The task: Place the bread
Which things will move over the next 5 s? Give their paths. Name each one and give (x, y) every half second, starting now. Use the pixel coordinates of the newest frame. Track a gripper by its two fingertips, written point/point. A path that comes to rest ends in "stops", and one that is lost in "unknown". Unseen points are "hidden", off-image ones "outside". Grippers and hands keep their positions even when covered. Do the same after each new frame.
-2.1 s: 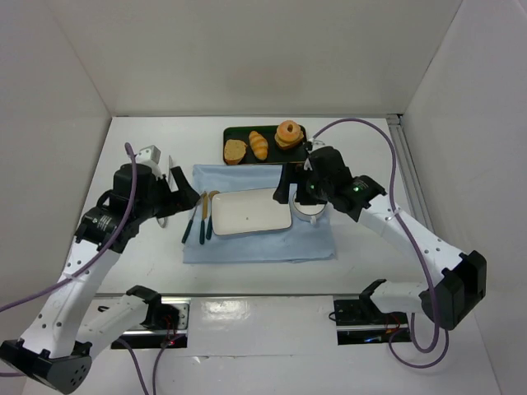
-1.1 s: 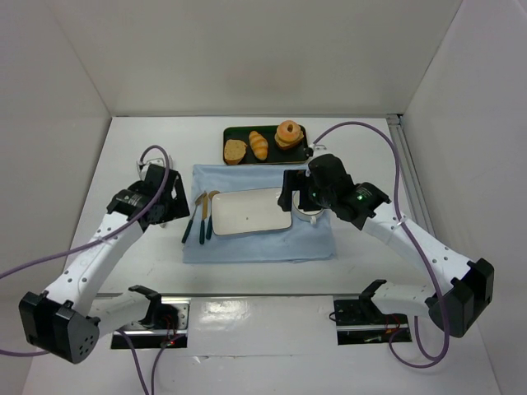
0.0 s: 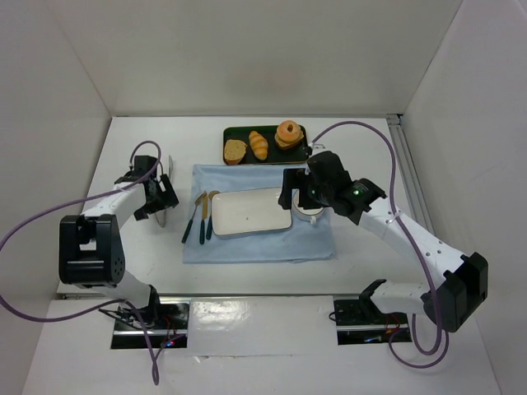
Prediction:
metal tongs: (161, 189) (161, 189) (160, 189) (160, 186) (170, 171) (211, 145) (248, 145) (258, 153) (255, 150) (254, 154) (254, 156)
robot's left gripper: (149, 216)/(172, 206) (153, 208)/(176, 200) (152, 203)/(171, 195) (155, 200)/(169, 195) (162, 180)/(175, 175) (203, 153)/(216, 151) (237, 154)/(251, 154) (247, 155)/(263, 155) (243, 159)/(260, 159) (243, 163)/(259, 163) (246, 166)/(257, 166)
robot's right gripper: (280, 200)/(308, 199) (285, 196)/(313, 196) (289, 192)/(315, 193) (290, 192)/(316, 193) (288, 192)/(314, 193) (287, 192)/(313, 194) (295, 192)/(320, 195) stops

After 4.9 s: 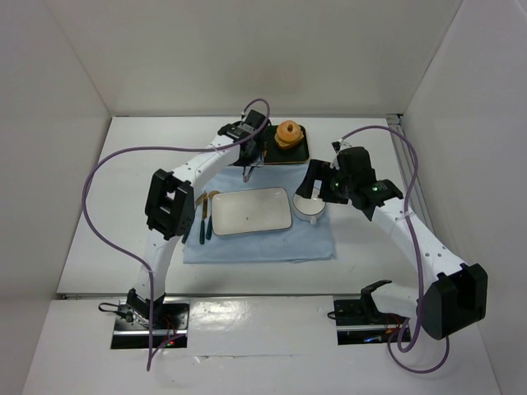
metal tongs: (254, 156) (254, 156) (248, 154) (245, 176) (239, 213) (238, 224) (239, 228) (235, 225) (223, 219) (197, 209) (170, 194)
striped croissant bread: (259, 146) (259, 146) (256, 143) (257, 165) (252, 202) (249, 212) stops
robot's left gripper: (245, 166)/(257, 166) (246, 165)/(256, 165) (241, 148)/(252, 148) (237, 185)/(248, 186) (229, 222)/(241, 224) (228, 232)/(239, 234) (226, 236)/(239, 238) (223, 234)/(240, 236) (220, 225)/(236, 227) (191, 217)/(208, 215) (160, 206)/(176, 202)
robot's right gripper: (298, 191)/(323, 195) (297, 193)/(322, 197) (297, 190)/(321, 195) (297, 180)/(321, 185) (294, 170)/(318, 176) (298, 169)/(321, 175) (298, 174)/(322, 180) stops

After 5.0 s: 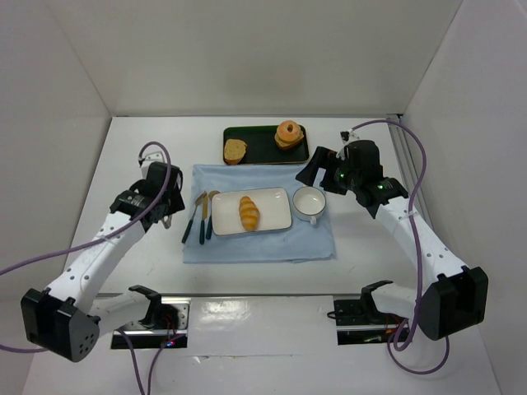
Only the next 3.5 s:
metal tongs: (170, 194) (170, 196) (169, 204) (169, 202) (170, 195) (168, 191) (164, 189) (161, 188)
robot's left gripper: (161, 206)/(177, 202) (162, 207)/(176, 203) (163, 215)/(176, 211) (163, 211)/(176, 207) (165, 204)/(179, 200) (161, 202)/(182, 195) (149, 200)/(170, 194) (160, 179)/(181, 171)

